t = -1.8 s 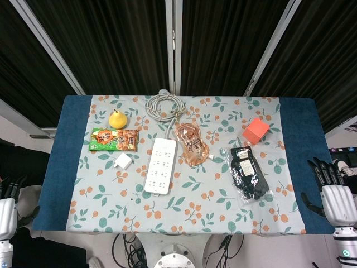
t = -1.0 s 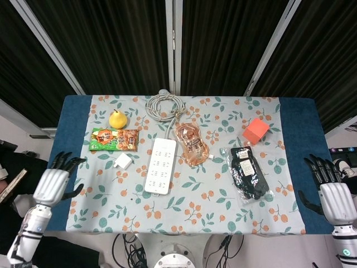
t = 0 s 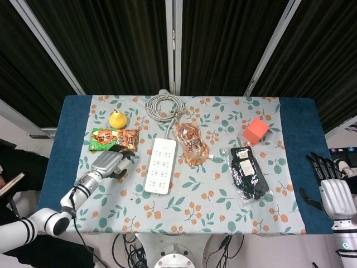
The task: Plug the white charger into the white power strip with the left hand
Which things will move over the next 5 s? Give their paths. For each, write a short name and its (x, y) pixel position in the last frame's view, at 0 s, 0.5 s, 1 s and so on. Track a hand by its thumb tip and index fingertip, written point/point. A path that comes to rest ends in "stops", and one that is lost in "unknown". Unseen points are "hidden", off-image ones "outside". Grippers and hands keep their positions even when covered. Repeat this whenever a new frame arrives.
white charger: (124, 164) (118, 164) (118, 166) (118, 169) (117, 175) (117, 173) (117, 173) (117, 173) (117, 173) (117, 171) (121, 169)
left robot hand: (126, 170)/(134, 155) (121, 181)/(129, 165) (118, 177)/(125, 162) (114, 177)/(121, 160) (113, 185)/(119, 167) (114, 183)/(121, 166) (116, 179)/(122, 163) (120, 177)/(123, 163) (122, 177)/(124, 166) (123, 175)/(123, 168) (124, 170)/(123, 165)
right robot hand: (301, 188)/(306, 156) (301, 188)/(306, 156) (300, 188)/(305, 157) (300, 189)/(306, 157) (302, 190)/(308, 158) (304, 191)/(310, 159) (305, 192)/(312, 159) (305, 192)/(313, 160) (305, 192)/(312, 159) (307, 192)/(314, 159) (308, 192)/(316, 160)

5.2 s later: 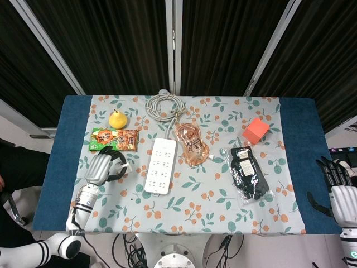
white charger: (123, 168) (122, 175) (119, 179) (119, 179) (119, 179) (119, 179) (119, 178) (119, 178) (129, 171) (148, 170) (152, 169)
left robot hand: (125, 168)/(124, 164) (124, 175)/(123, 170) (118, 180)/(119, 177) (117, 183)/(120, 165) (113, 186)/(112, 162) (118, 185)/(117, 170) (117, 183)/(117, 171) (119, 182)/(118, 173) (128, 176)/(129, 166) (148, 175)/(153, 165) (151, 175)/(156, 164)

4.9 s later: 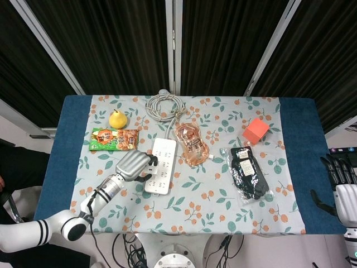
left robot hand: (151, 175)/(156, 164) (152, 175)/(157, 165) (151, 174)/(156, 164) (149, 174)/(155, 164) (149, 174)/(154, 164) (150, 175)/(156, 164) (153, 175)/(159, 165) (151, 175)/(156, 165) (153, 176)/(158, 166) (152, 177)/(159, 165) (148, 172)/(158, 155)
right robot hand: (312, 190)/(320, 157) (314, 191)/(323, 159) (314, 191)/(323, 159) (315, 191)/(324, 159) (315, 191)/(324, 159) (316, 192)/(326, 159) stops

